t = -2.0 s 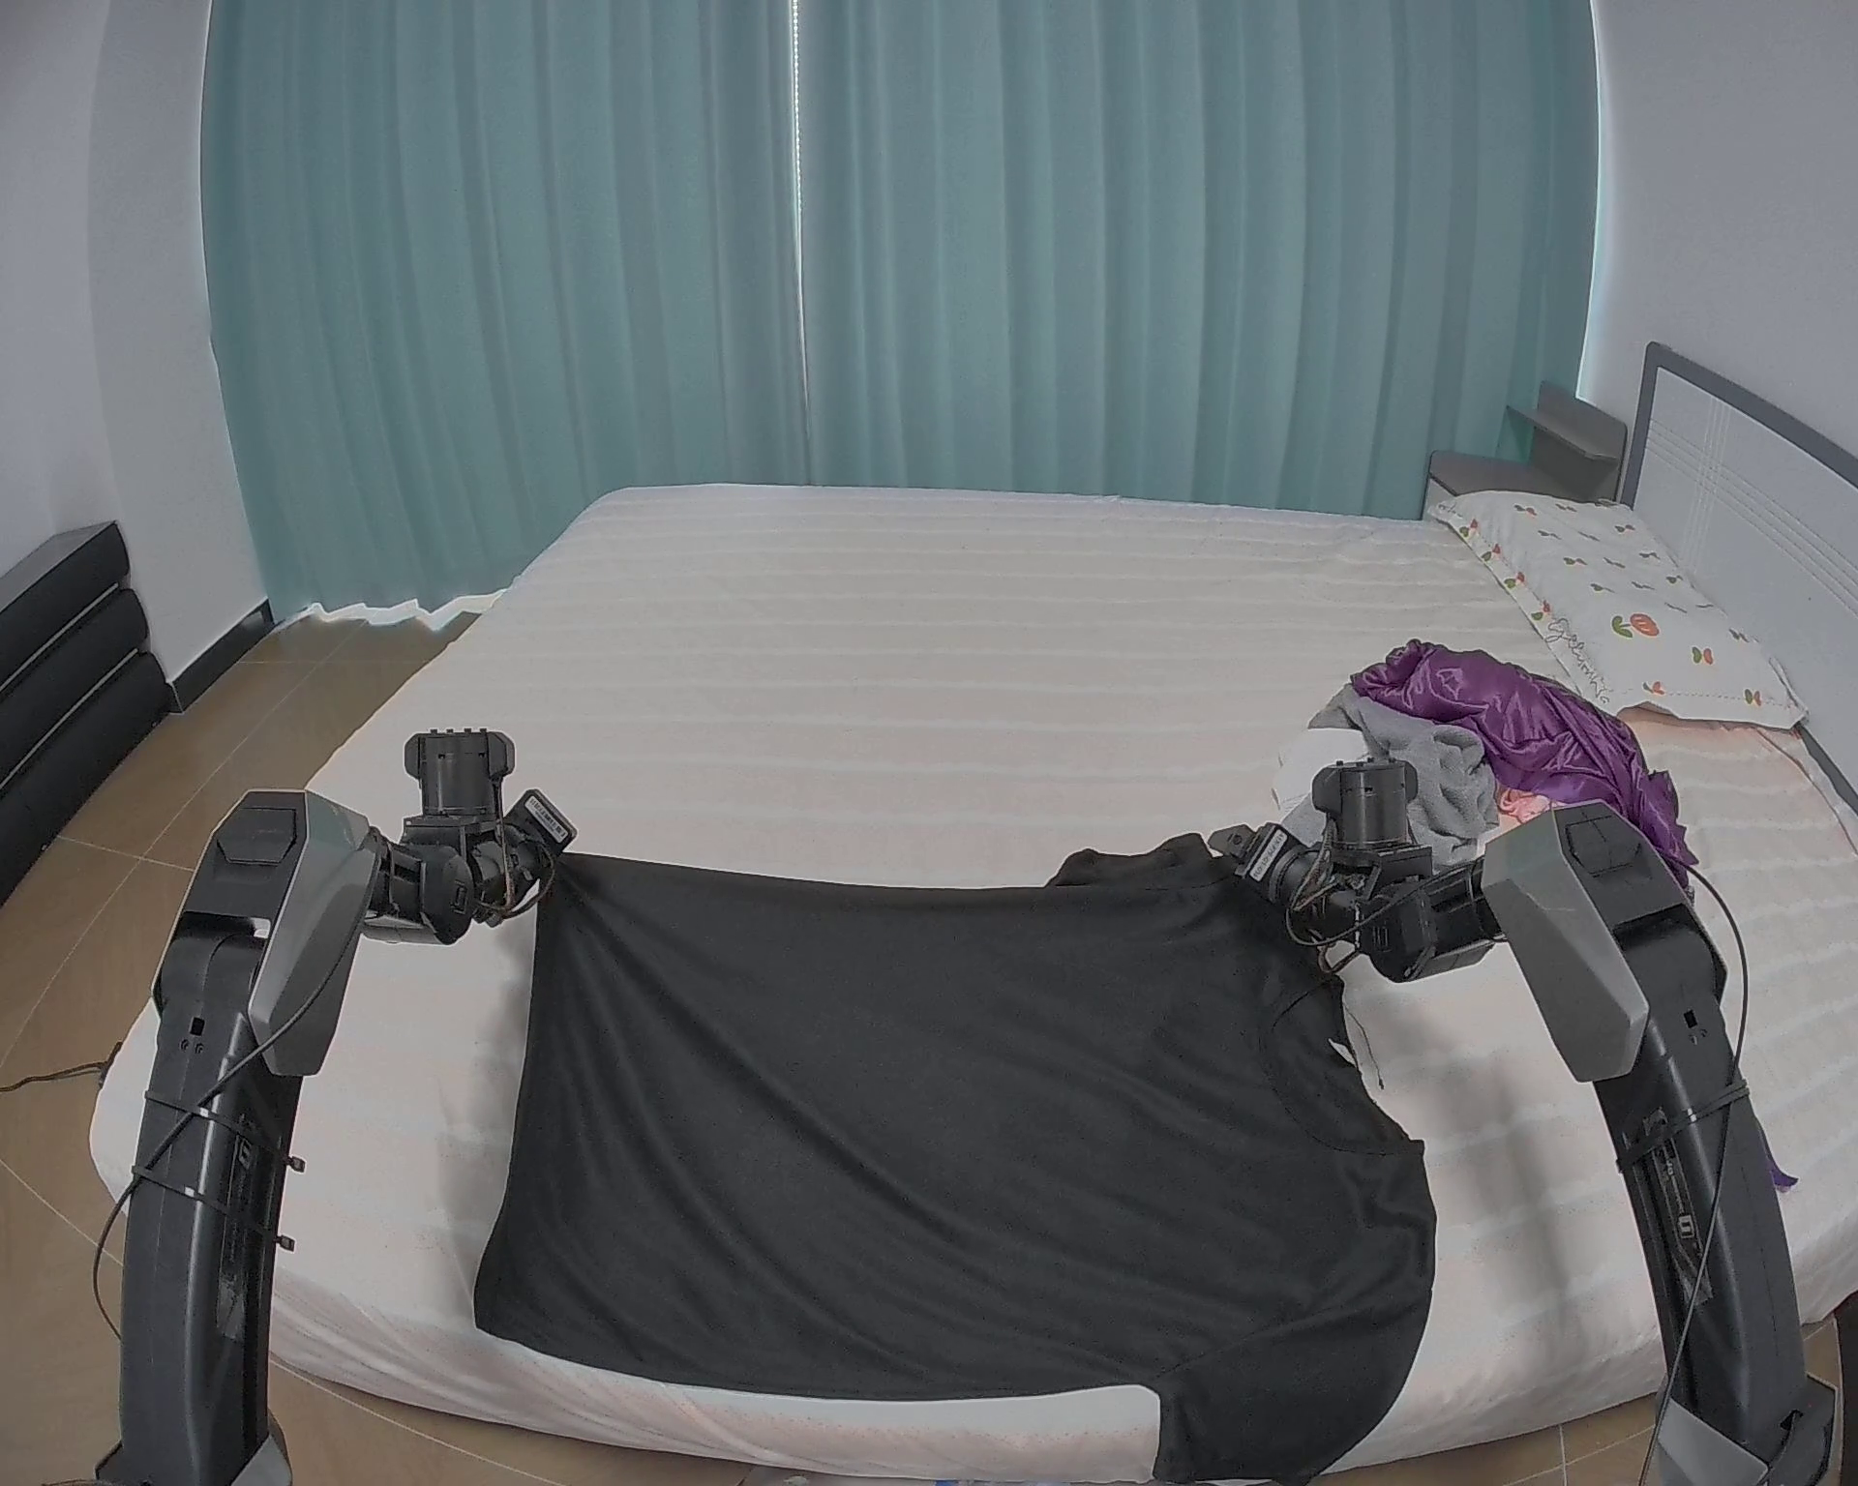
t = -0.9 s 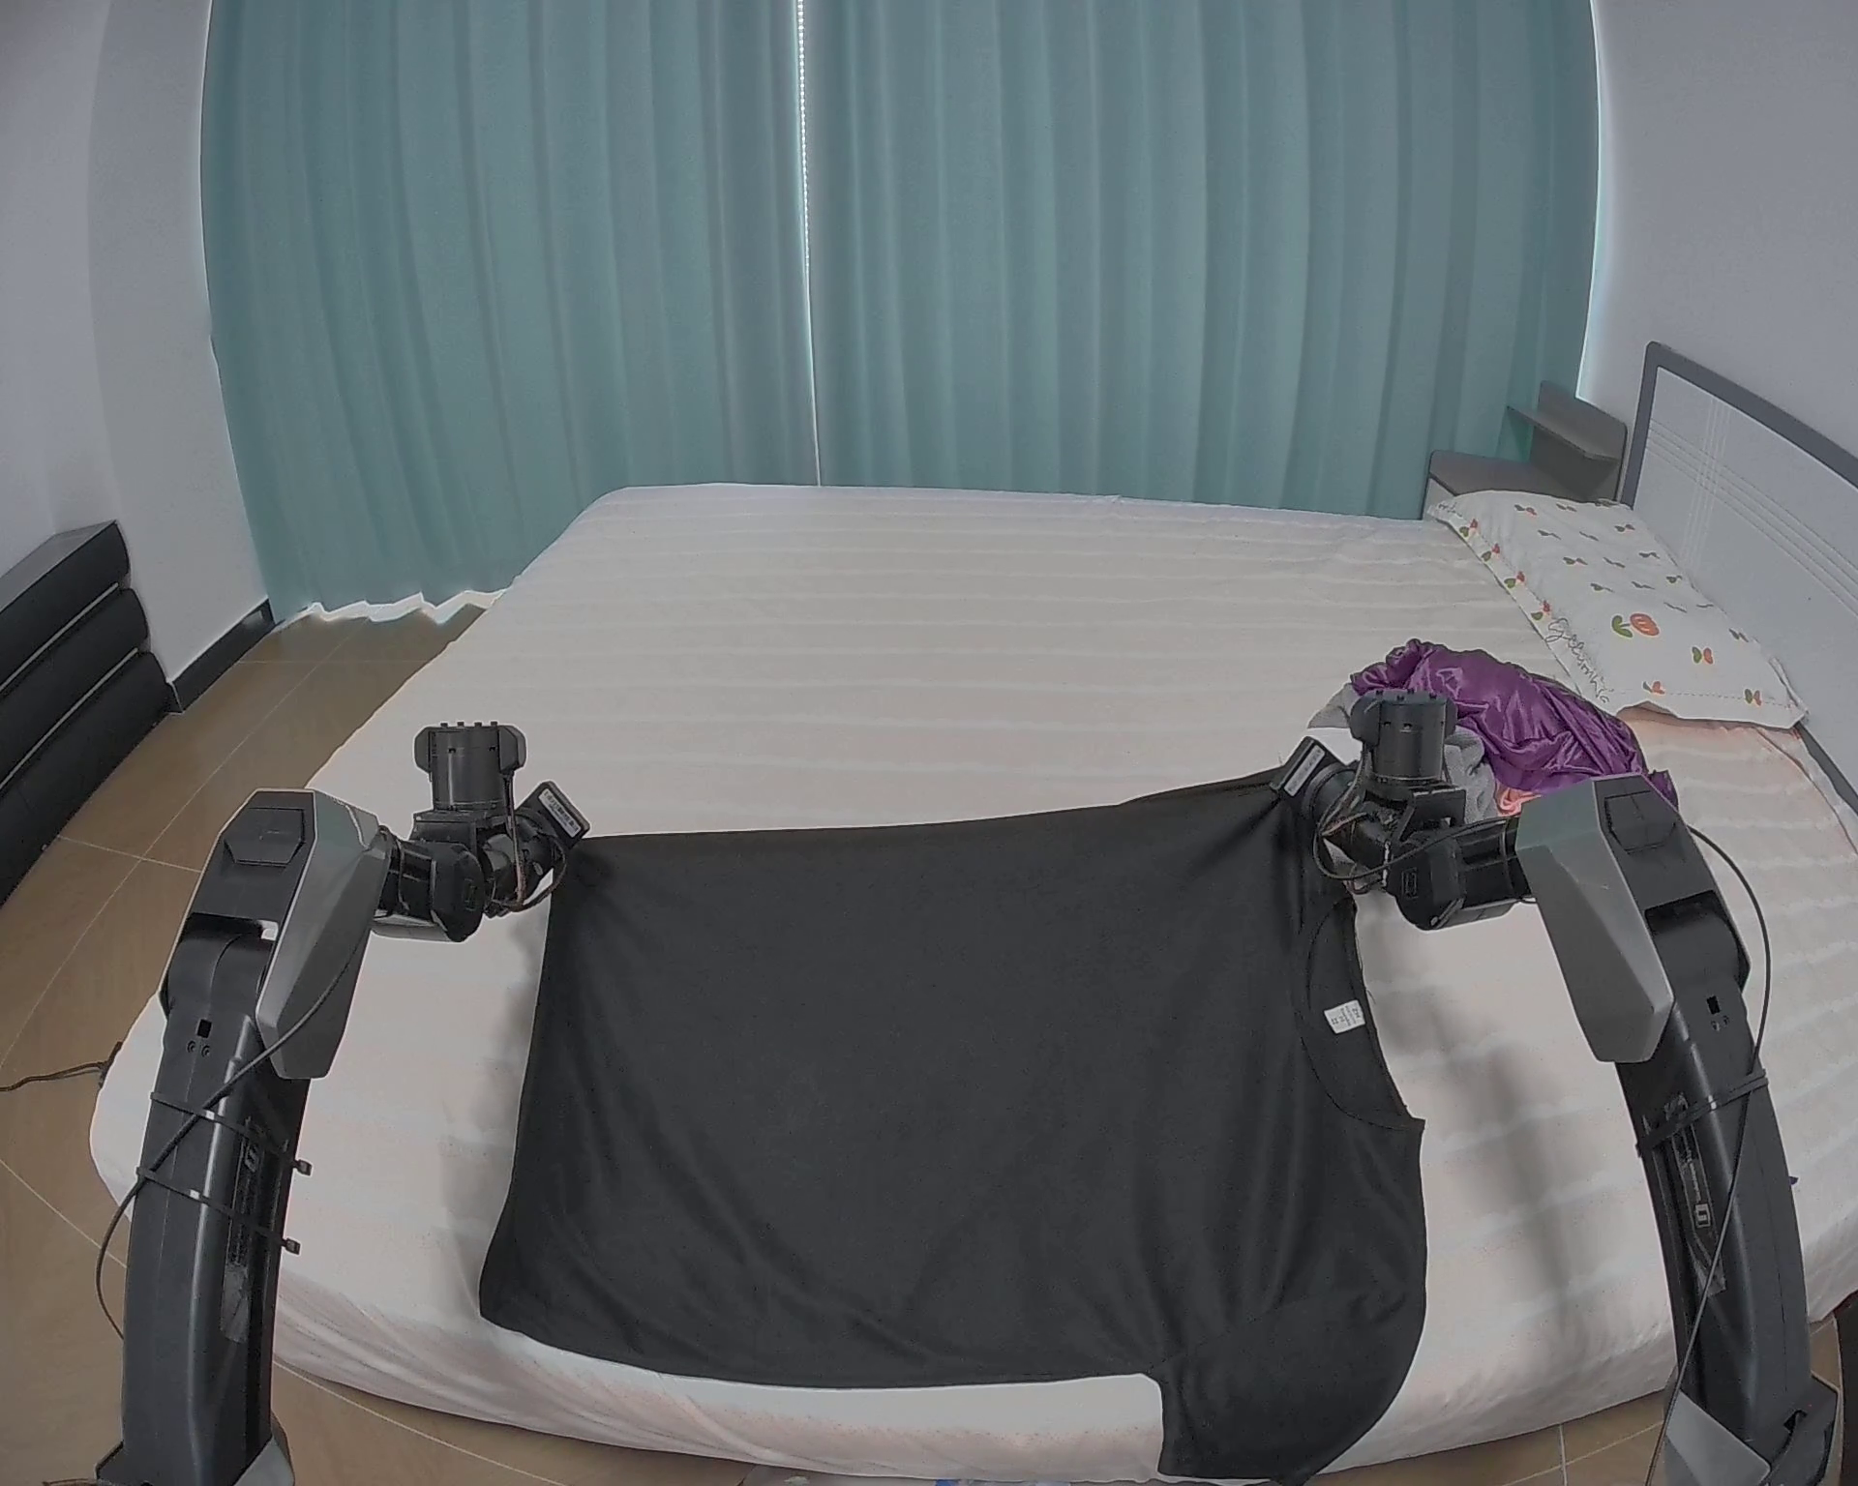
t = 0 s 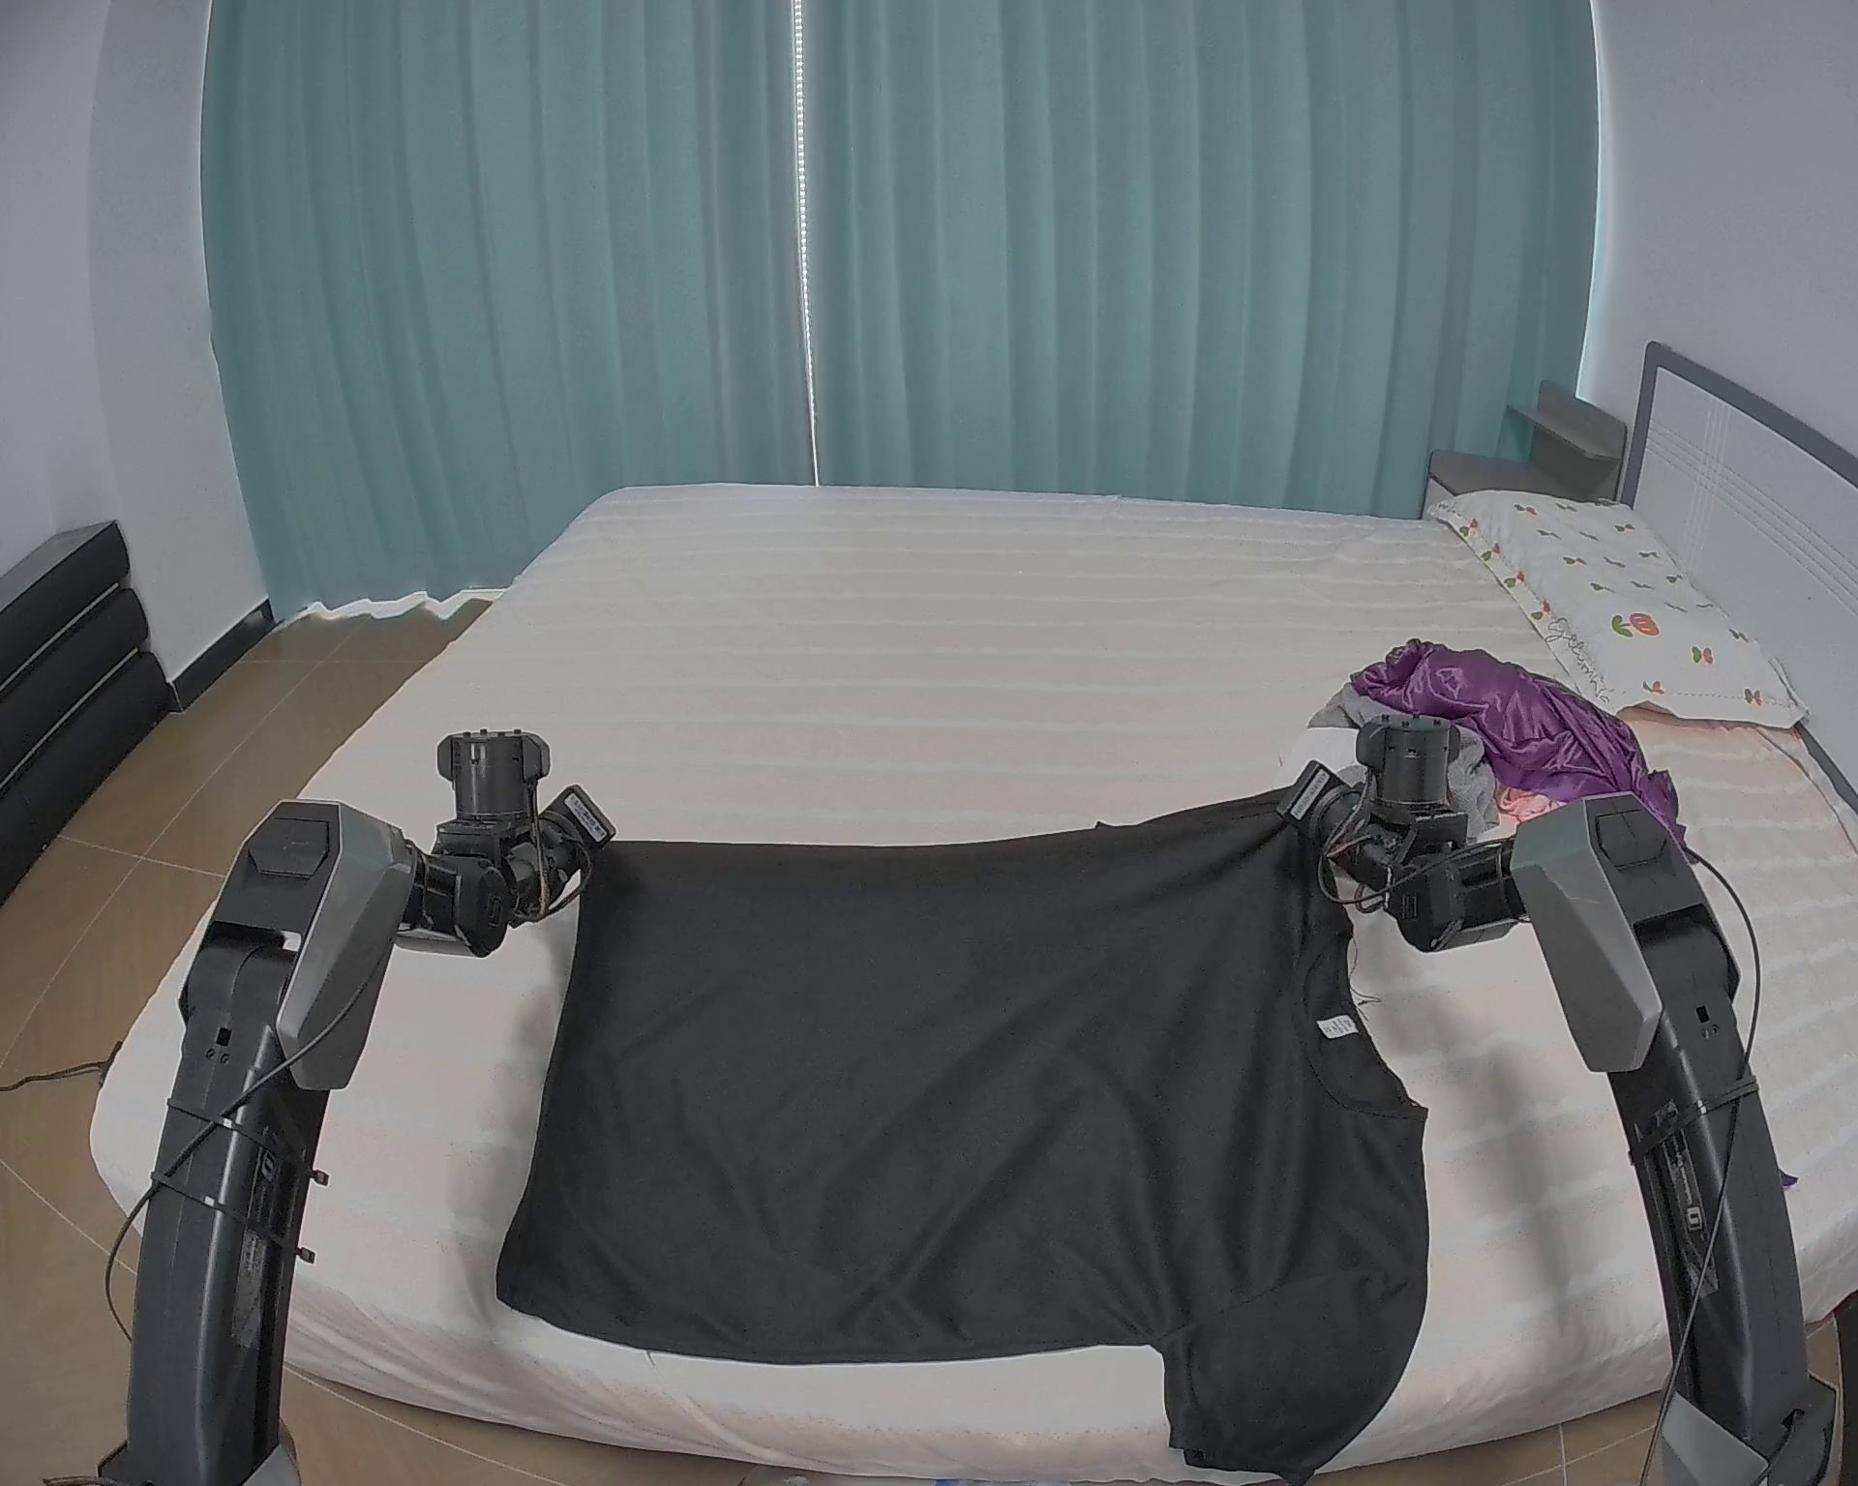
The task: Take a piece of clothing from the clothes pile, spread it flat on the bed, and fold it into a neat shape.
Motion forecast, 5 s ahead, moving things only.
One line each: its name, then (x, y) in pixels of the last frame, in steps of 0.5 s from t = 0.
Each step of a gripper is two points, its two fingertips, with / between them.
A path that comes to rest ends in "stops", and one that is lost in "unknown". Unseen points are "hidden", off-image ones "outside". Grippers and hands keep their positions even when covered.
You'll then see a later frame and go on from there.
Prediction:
black T-shirt: (981, 1106) (981, 1118) (981, 1120) (981, 1116) (981, 1097) (966, 1080) (937, 1075) (926, 1042) (926, 1025) stops
robot's left gripper: (579, 834)/(583, 831) (545, 887)/(615, 821) (504, 930)/(576, 858) (476, 1040)/(553, 960) (475, 1186)/(551, 1100) (481, 1190)/(554, 1097) (480, 1191)/(553, 1099) (479, 1203)/(554, 1112) (464, 1214)/(551, 1148) (464, 1193)/(558, 1150) (474, 1172)/(570, 1136)
robot's right gripper: (1306, 800)/(1310, 804) (1276, 783)/(1348, 842) (1302, 829)/(1373, 899) (1336, 960)/(1406, 1041) (1365, 1132)/(1422, 1222) (1368, 1129)/(1421, 1220) (1364, 1141)/(1416, 1229) stops

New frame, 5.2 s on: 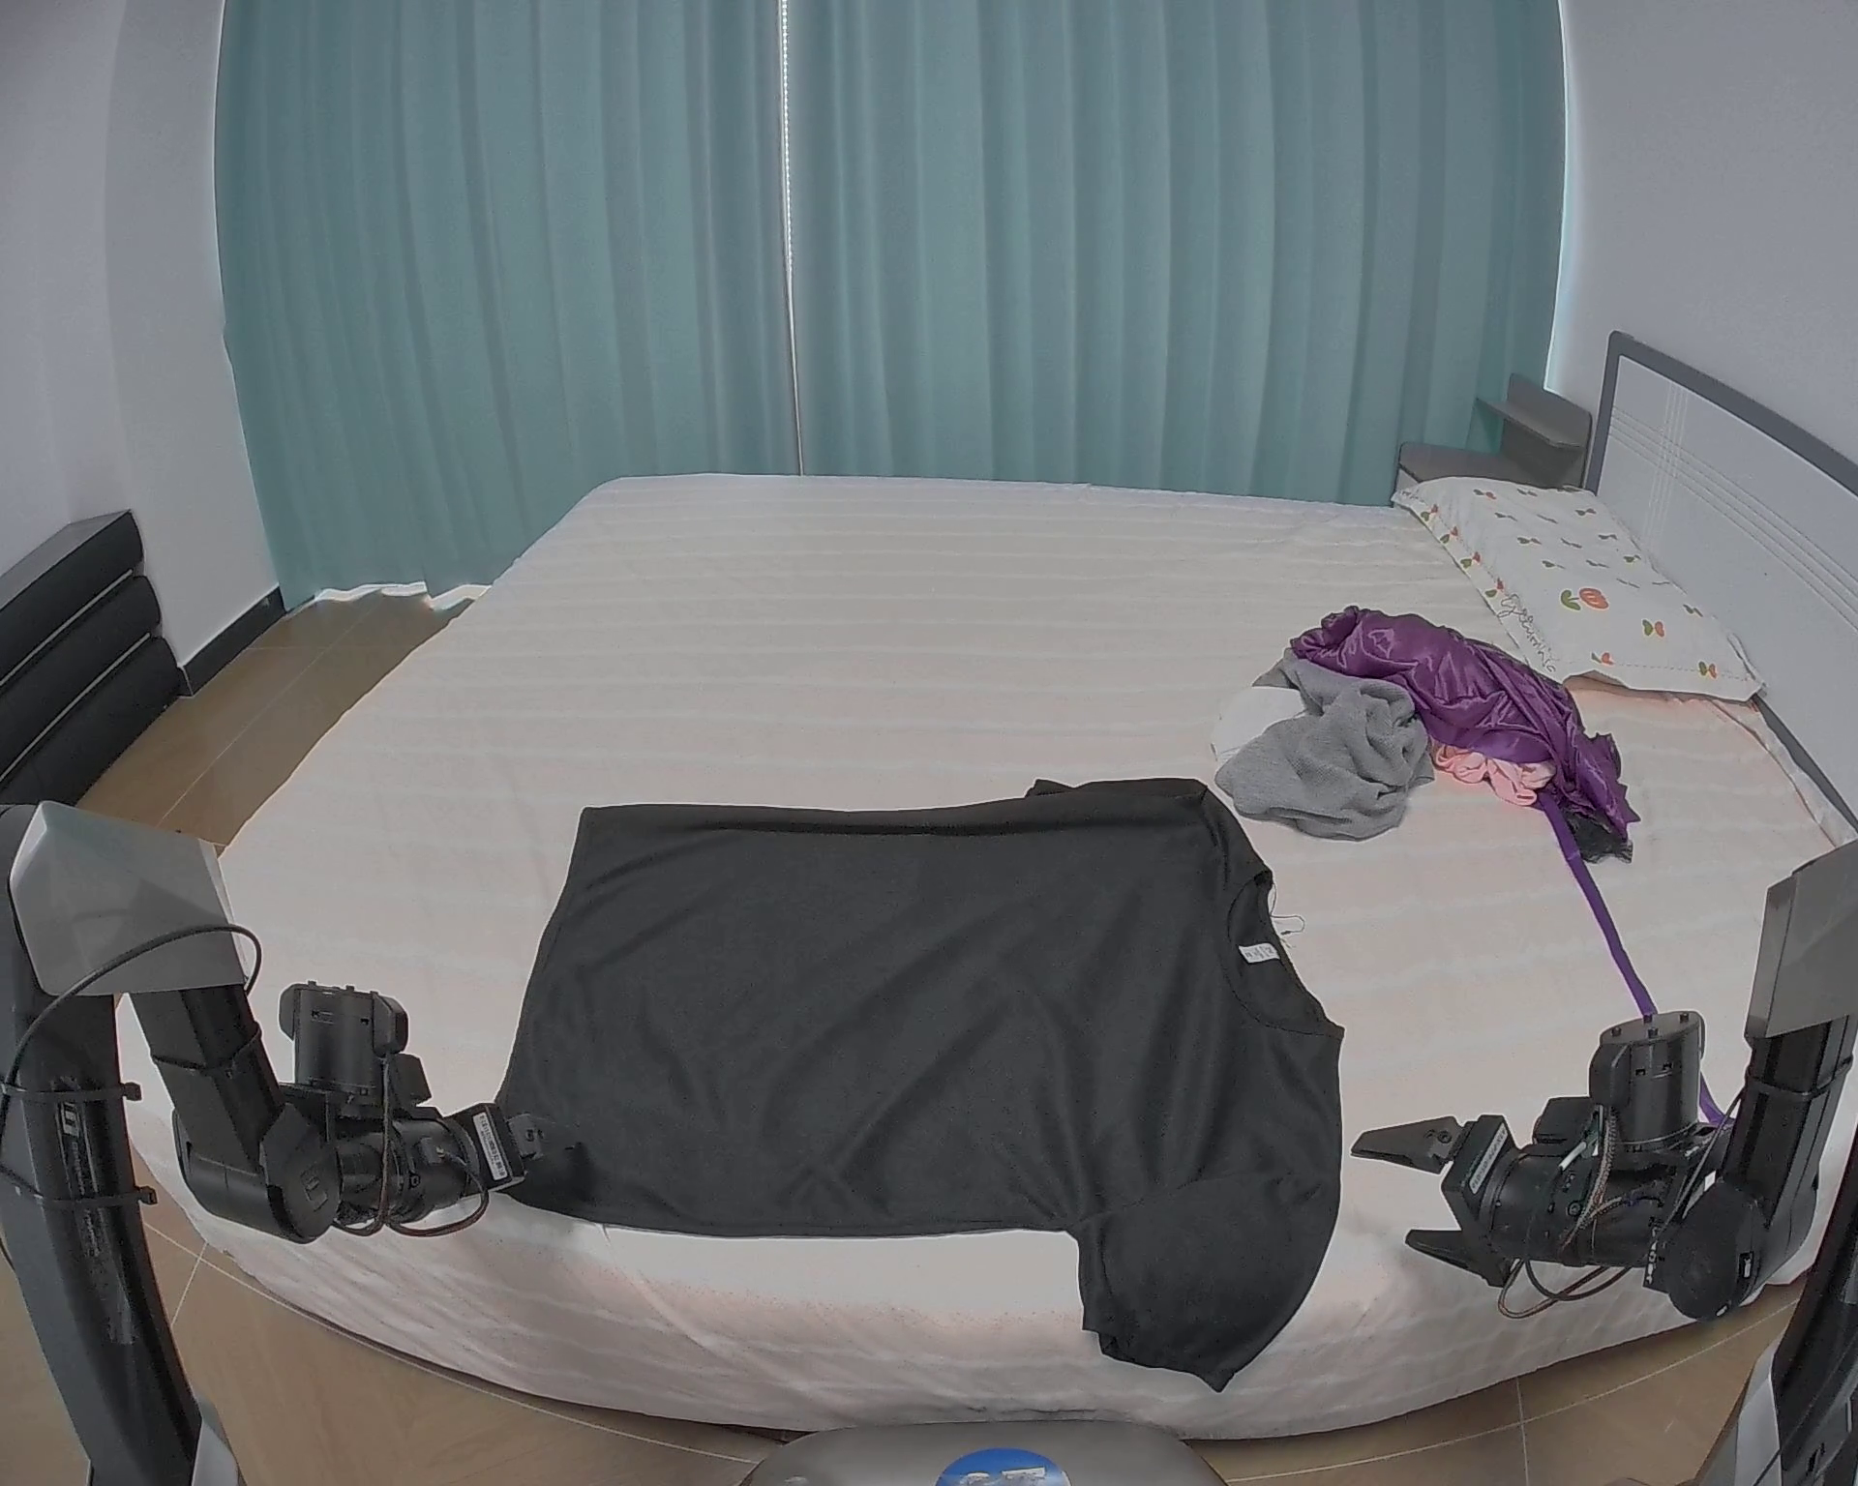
robot's left gripper: (470, 1170)/(569, 1135) (510, 1167)/(517, 1164) stops
robot's right gripper: (1360, 1147)/(1413, 1235) (1360, 1145)/(1412, 1232) (1324, 1129)/(1386, 1210) (1284, 1117)/(1364, 1182) (1329, 1098)/(1334, 1101) (1313, 1037)/(1319, 1041) (1273, 1027)/(1355, 1082) (1265, 1147)/(1350, 1178) (1238, 1186)/(1329, 1206) (1226, 1190)/(1315, 1208) (1295, 1200)/(1300, 1201)

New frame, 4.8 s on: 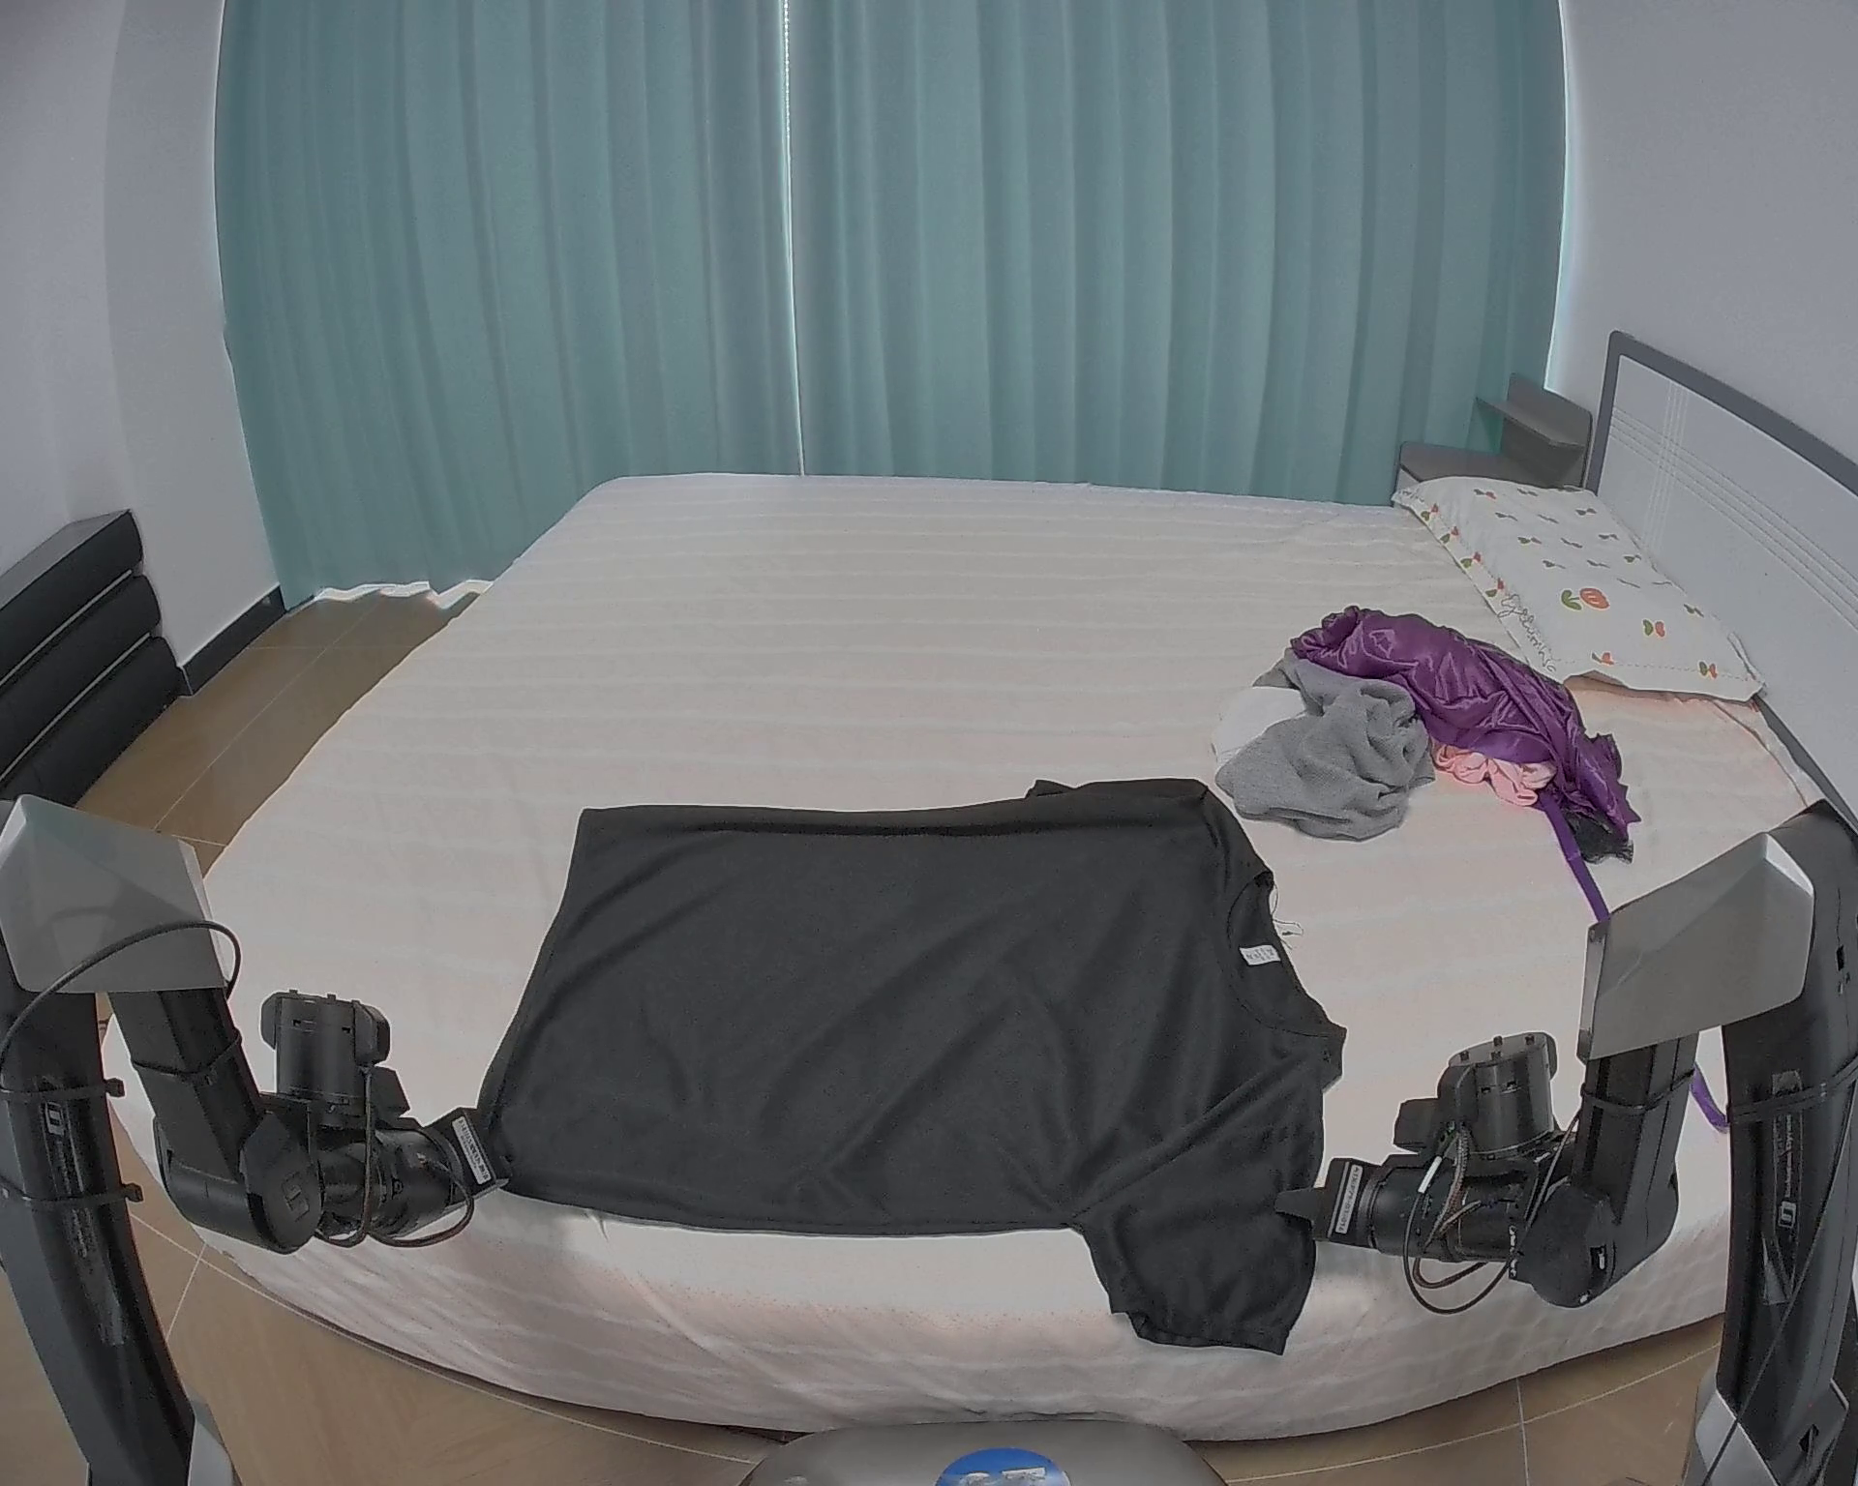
black T-shirt: (926, 1022) (932, 1022) (938, 1019) (941, 1027) (932, 1062) (932, 1094) (936, 1105) (938, 1109) (938, 1097) (940, 1076) (941, 1066)
robot's left gripper: (497, 1167)/(504, 1164) (496, 1167)/(503, 1164) (484, 1168)/(490, 1164) (461, 1178)/(469, 1175) (448, 1239)/(456, 1236) (439, 1279)/(447, 1277) (430, 1290)/(438, 1288) (433, 1277)/(441, 1275) (434, 1239)/(442, 1237) (453, 1177)/(460, 1173) (460, 1132)/(467, 1127)
robot's right gripper: (1283, 1200)/(1294, 1203) (1320, 1196)/(1325, 1197) (1365, 1198)/(1369, 1199) (1386, 1224)/(1389, 1226) (1400, 1261)/(1404, 1262) (1423, 1299)/(1427, 1299) (1444, 1320)/(1448, 1321) (1445, 1310)/(1450, 1310) (1436, 1268)/(1440, 1269) (1420, 1172)/(1424, 1173) (1408, 1126)/(1413, 1128)

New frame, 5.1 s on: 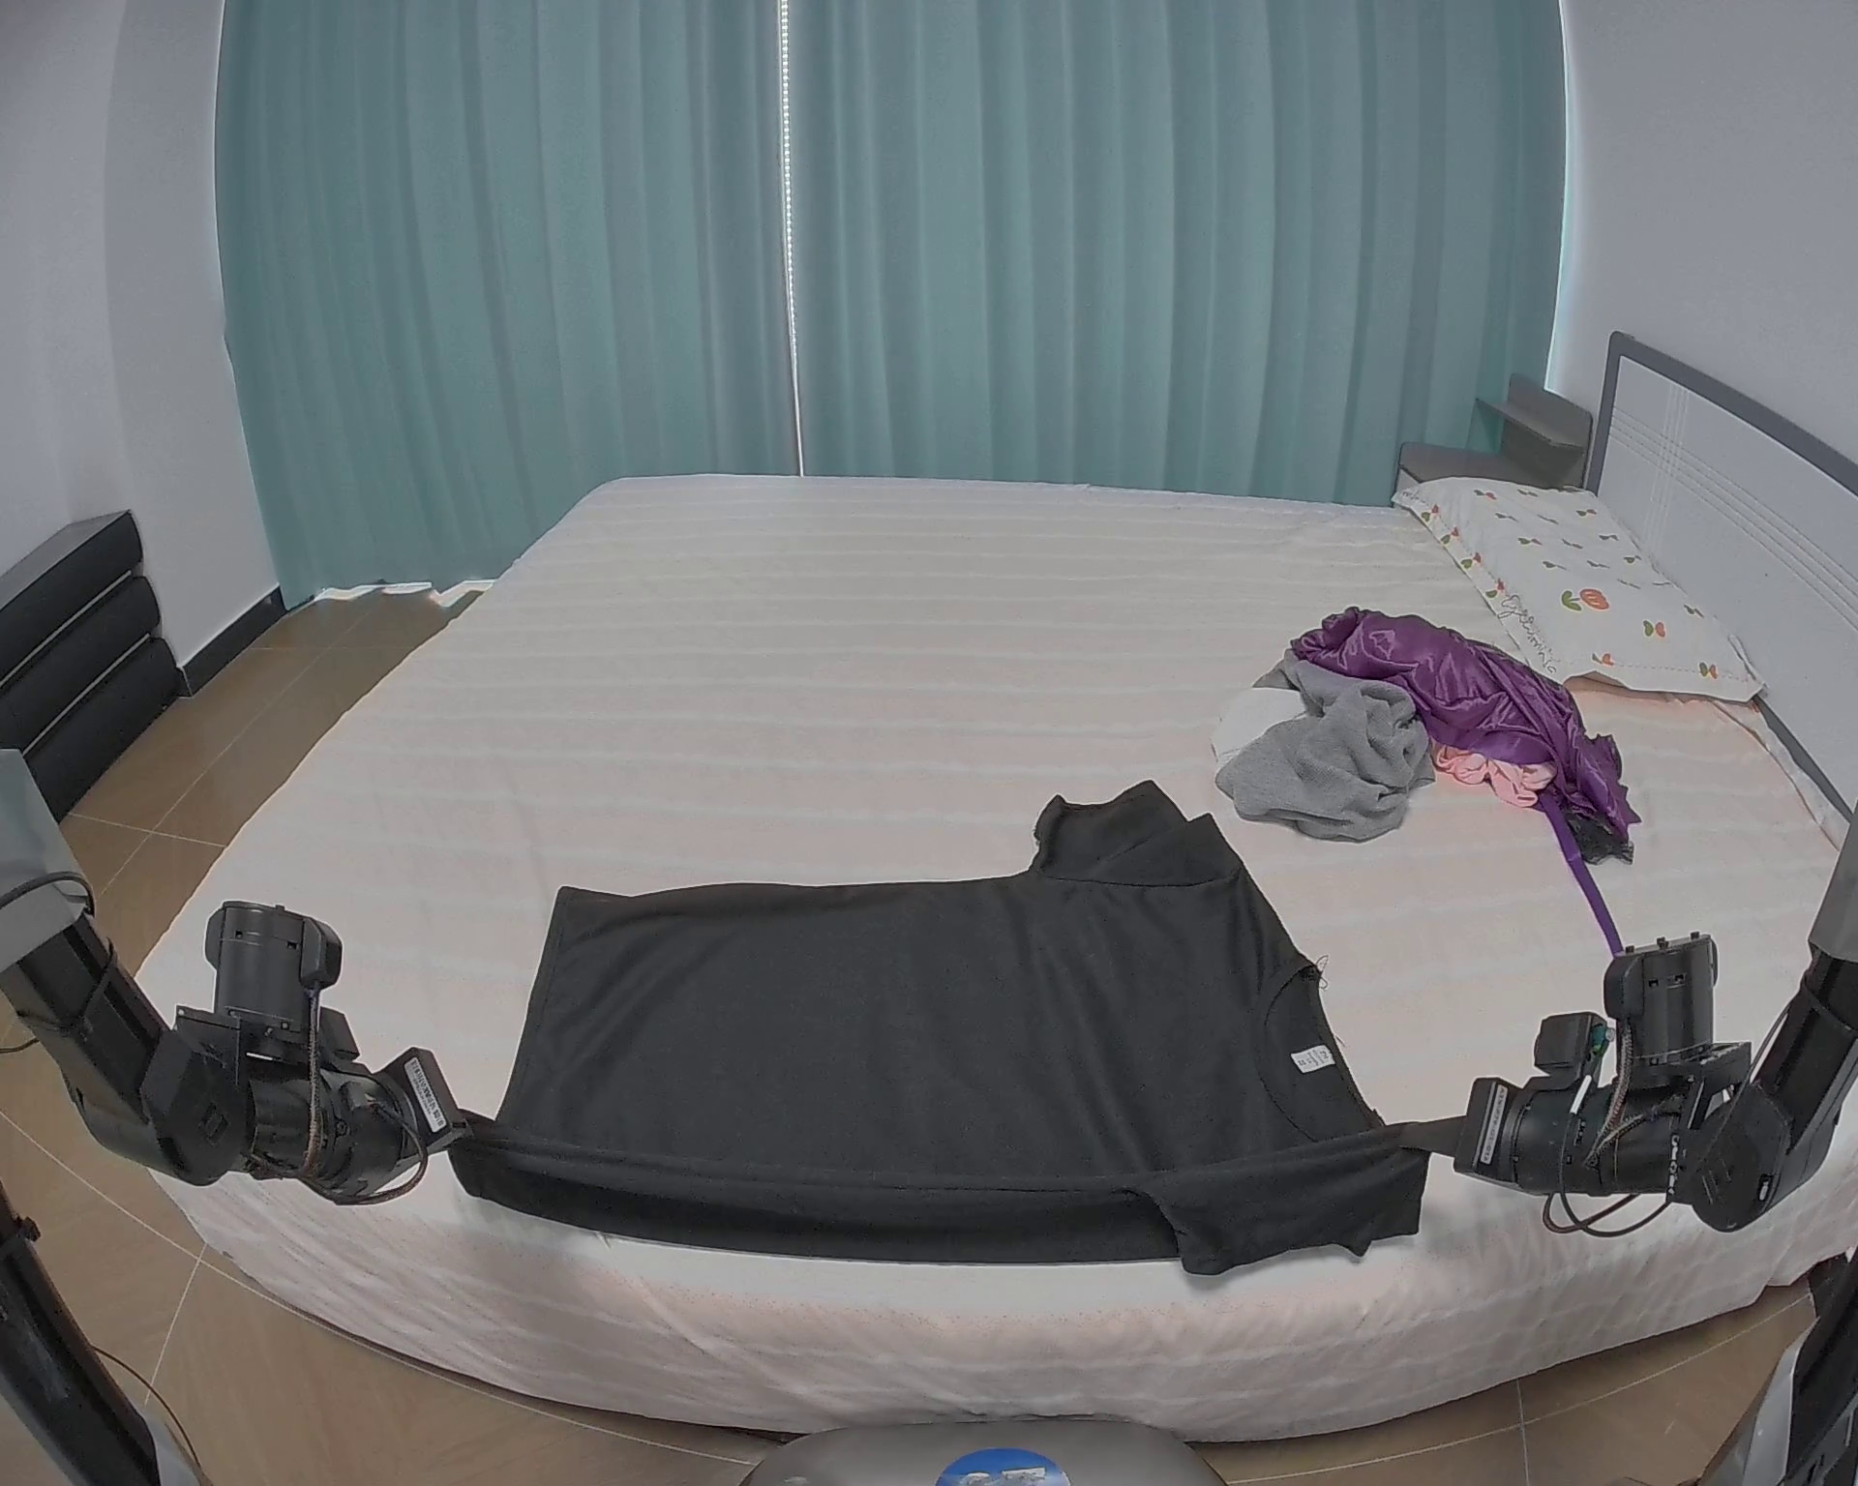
black T-shirt: (941, 1065) (941, 1065) (941, 1062) (941, 1062) (941, 1062) (941, 1066) (941, 1087) (941, 1117) stops
robot's left gripper: (456, 1133)/(463, 1128) (449, 1136)/(456, 1131) (475, 1114)/(482, 1109) (500, 1101)/(507, 1096) (511, 1106)/(524, 1095) (472, 1127)/(555, 1042) (475, 1130)/(546, 1023) (491, 1216)/(588, 1130) (504, 1145)/(598, 1061) (493, 1113)/(566, 1014) (484, 1113)/(578, 1050)
robot's right gripper: (1410, 1137)/(1415, 1138) (1413, 1134)/(1417, 1135) (1383, 1092)/(1387, 1095) (1354, 1081)/(1358, 1083) (1326, 1074)/(1358, 1090) (1320, 1042)/(1392, 1109) (1343, 1052)/(1404, 1144) (1343, 1083)/(1405, 1174) stops

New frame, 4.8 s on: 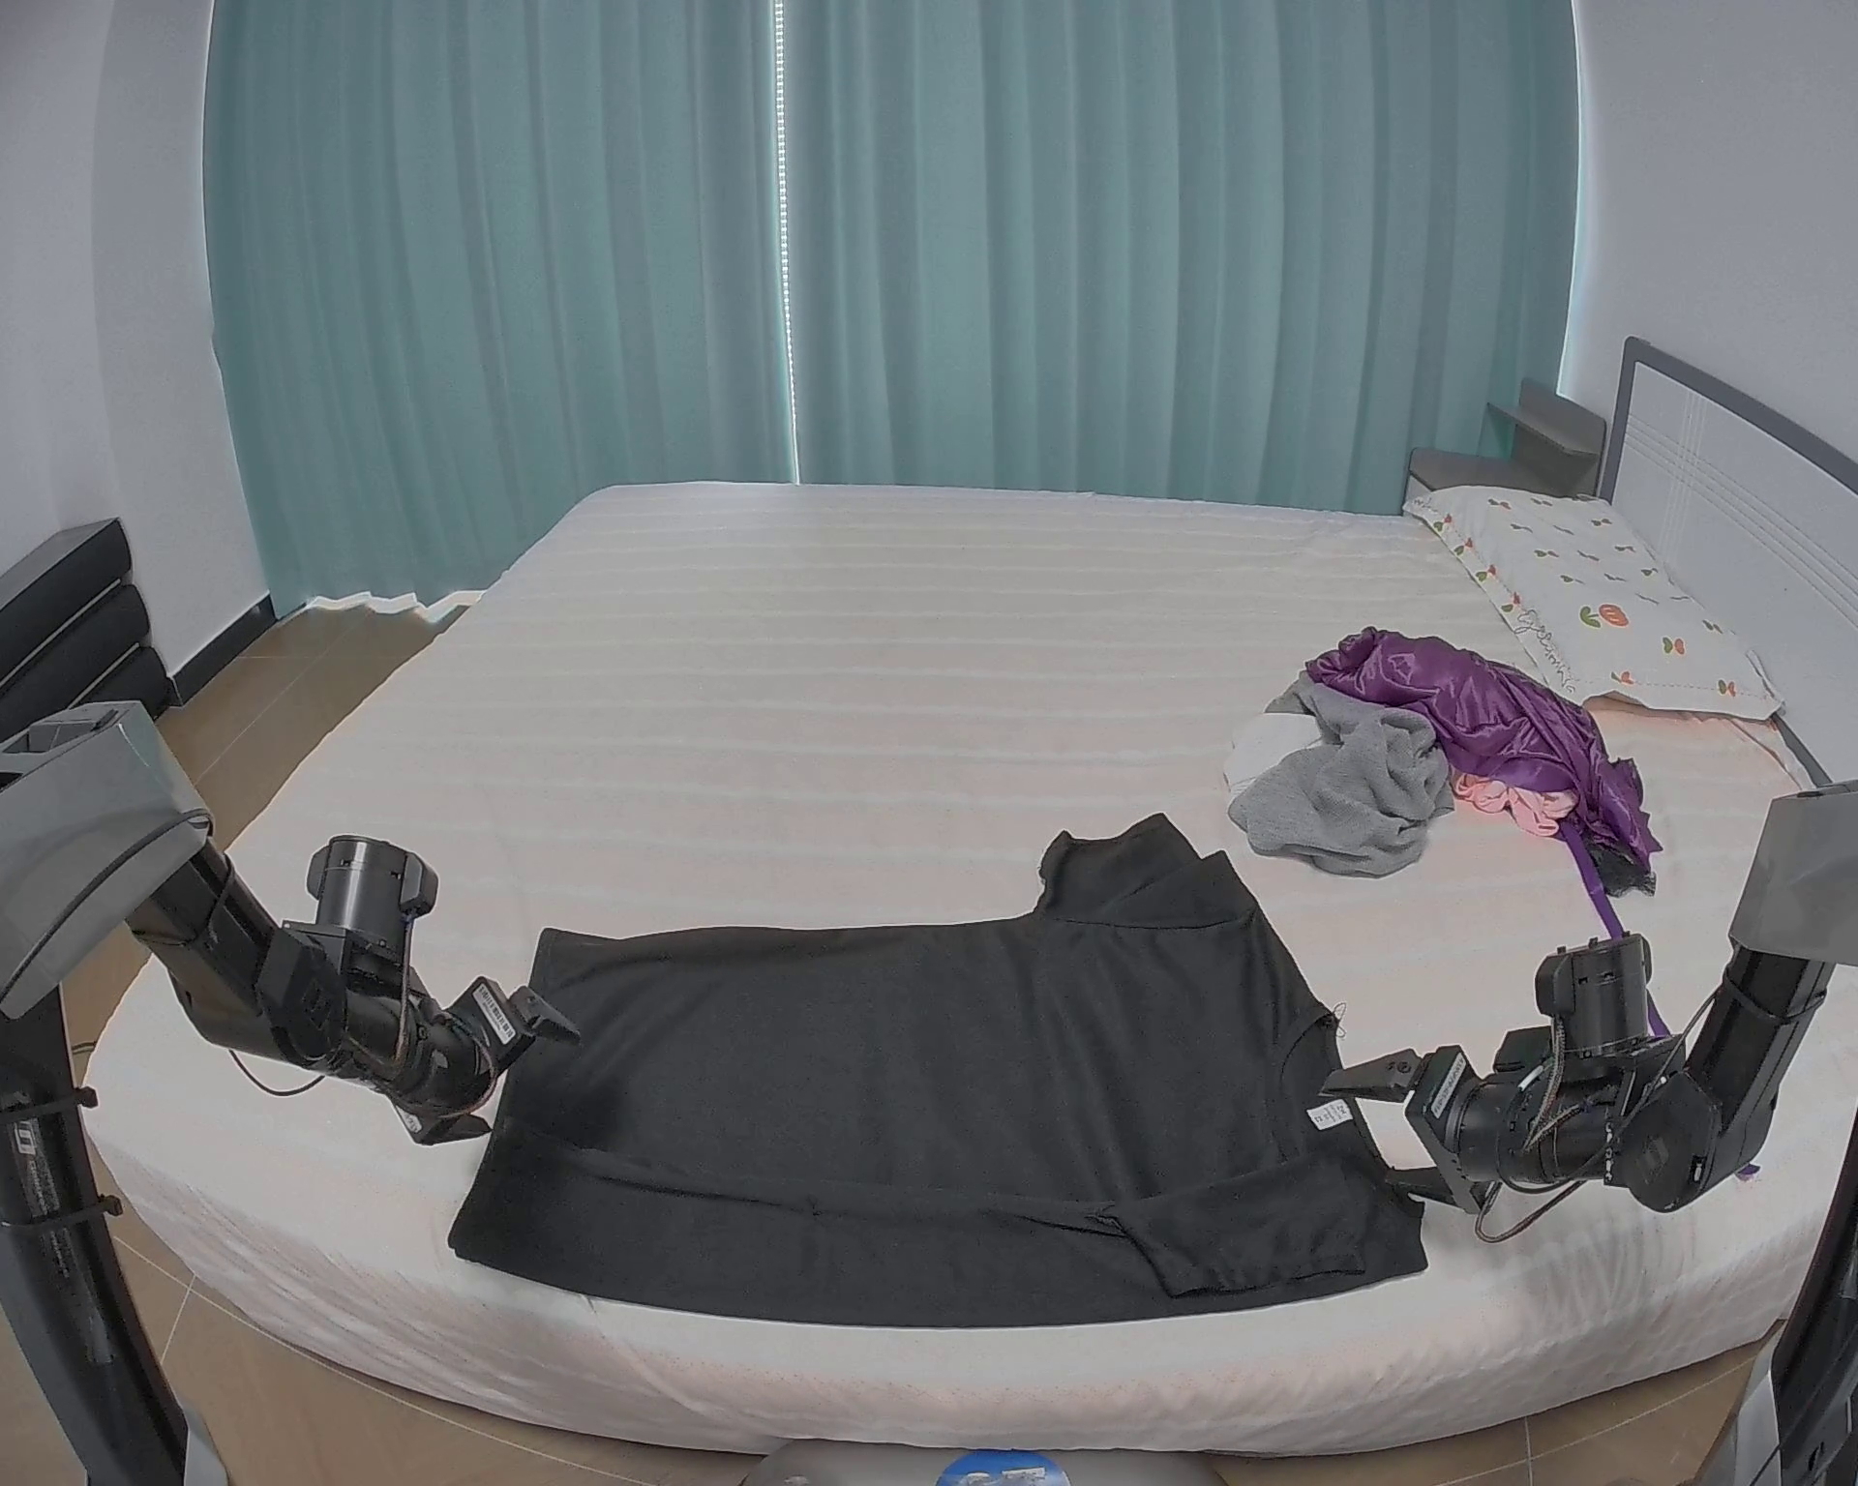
robot's left gripper: (488, 1120)/(574, 1035) (490, 1128)/(591, 1087) (509, 1131)/(579, 1102) (522, 1116)/(528, 1113) (510, 1101)/(515, 1097) (509, 1101)/(514, 1097) (504, 1100)/(509, 1096) (502, 1100)/(507, 1096) (494, 1098)/(499, 1094) (476, 1086)/(481, 1083) (475, 1085)/(480, 1081)
robot's right gripper: (1330, 1089)/(1392, 1175) (1329, 1092)/(1392, 1178) (1323, 1088)/(1385, 1173) (1307, 1097)/(1380, 1159) (1283, 1118)/(1363, 1153) (1314, 1163)/(1321, 1164) (1327, 1143)/(1357, 1150) (1291, 1146)/(1348, 1156) (1338, 1137)/(1342, 1138) (1359, 1092)/(1363, 1094) (1361, 1068)/(1365, 1070)

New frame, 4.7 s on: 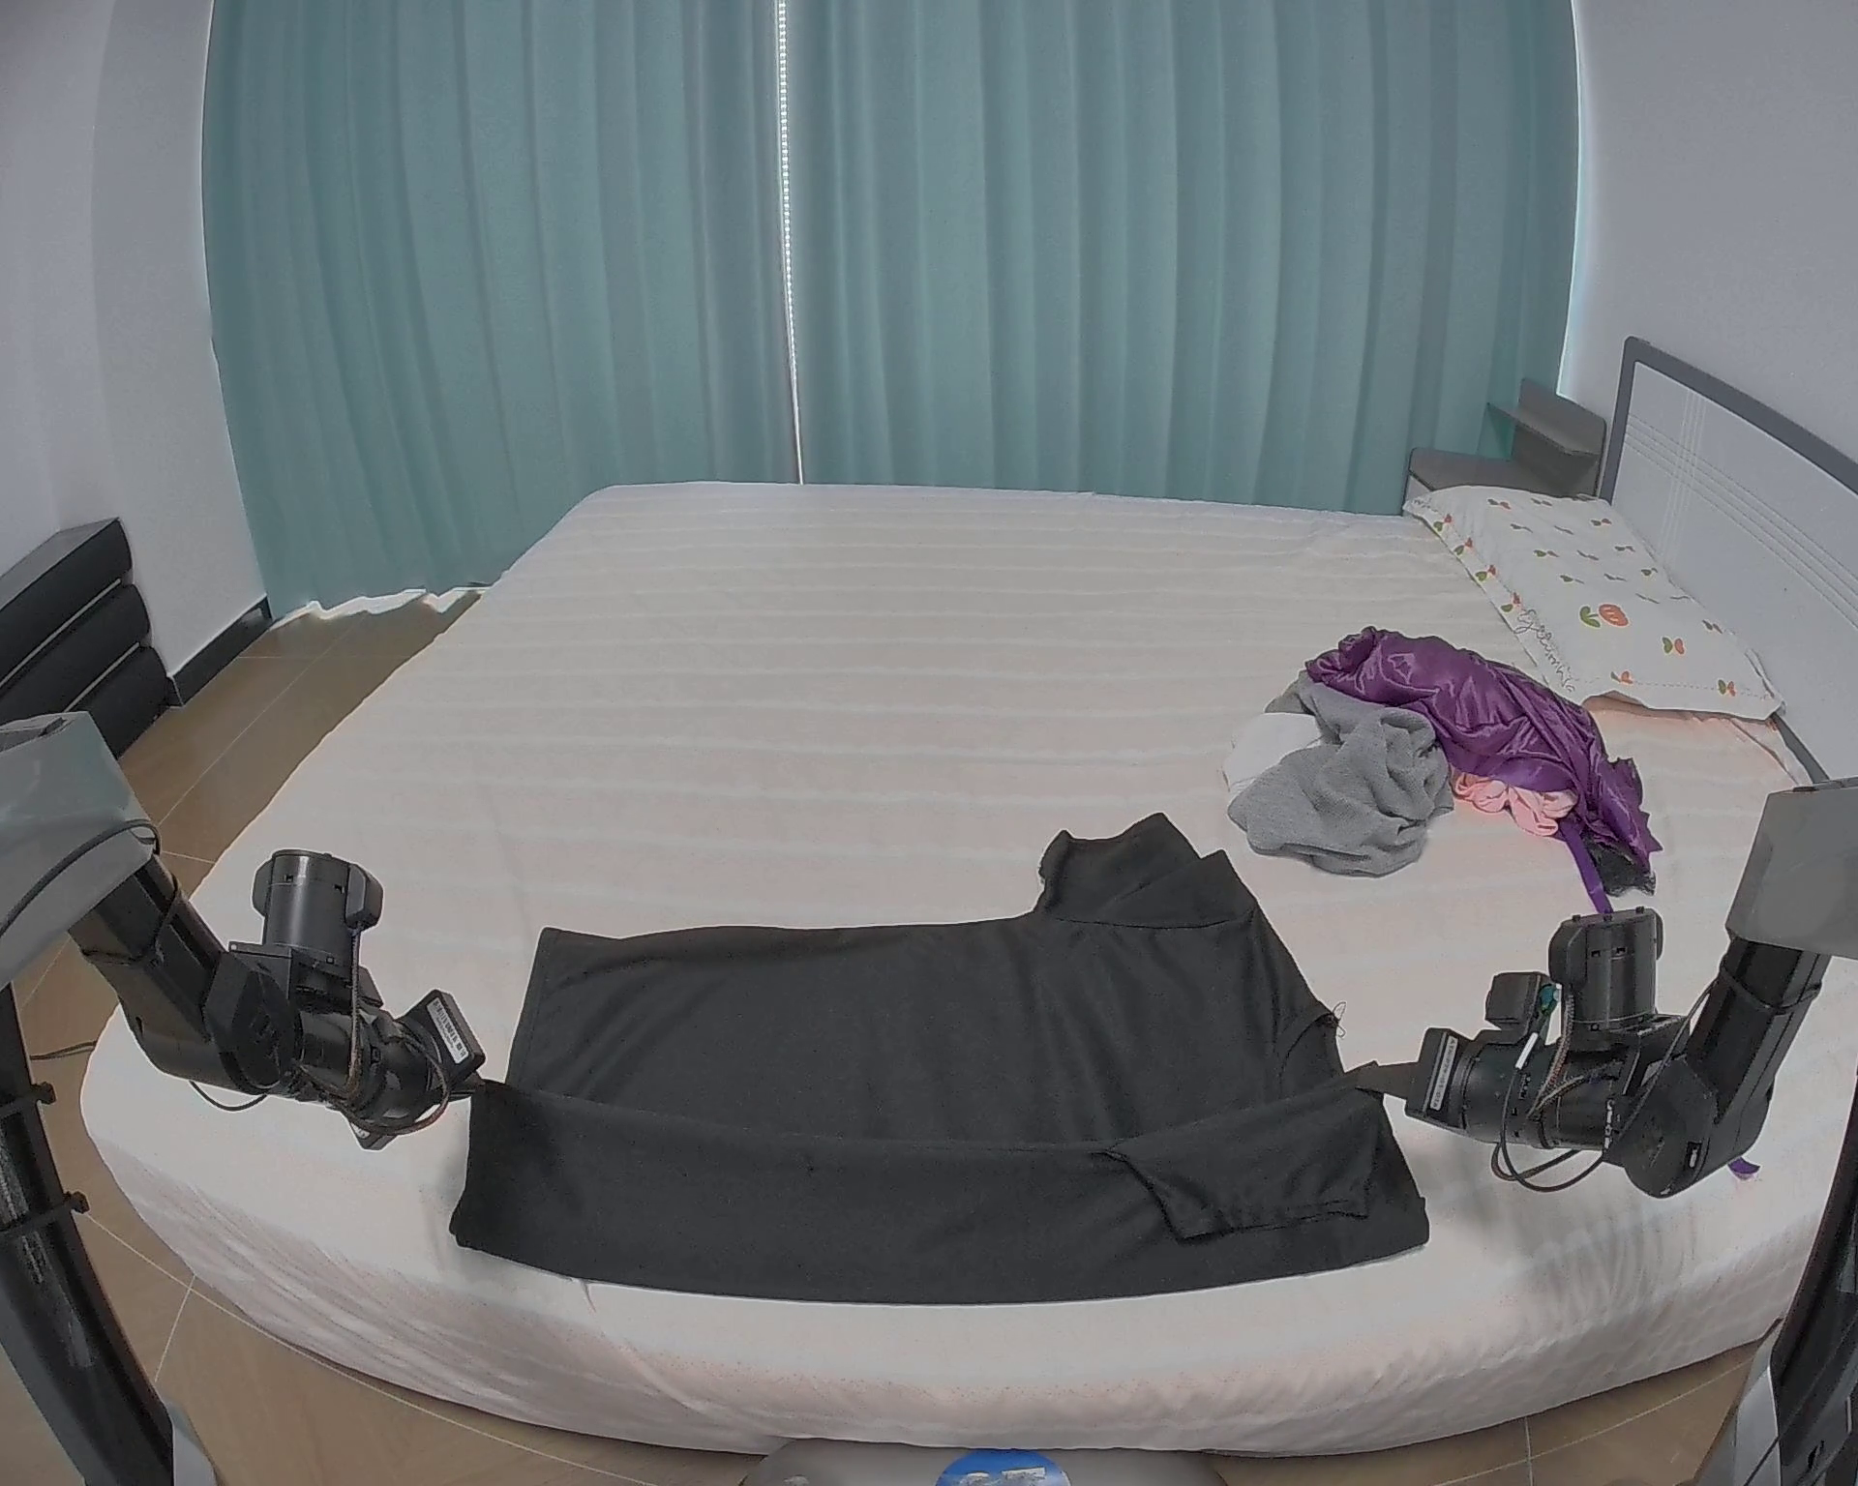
robot's left gripper: (471, 1084)/(476, 1080) (481, 1090)/(486, 1086) (491, 1106)/(501, 1098) (447, 1129)/(534, 1055) (445, 1093)/(522, 1004) (455, 1022)/(532, 935) (515, 911)/(587, 833) (536, 938)/(608, 869) (530, 941)/(598, 877) (548, 916)/(552, 912) (534, 906)/(538, 902)
robot's right gripper: (1365, 1079)/(1370, 1080) (1348, 1064)/(1352, 1066) (1319, 1079)/(1329, 1082) (1287, 1049)/(1360, 1103) (1313, 1028)/(1368, 1108) (1311, 1033)/(1366, 1113) stops

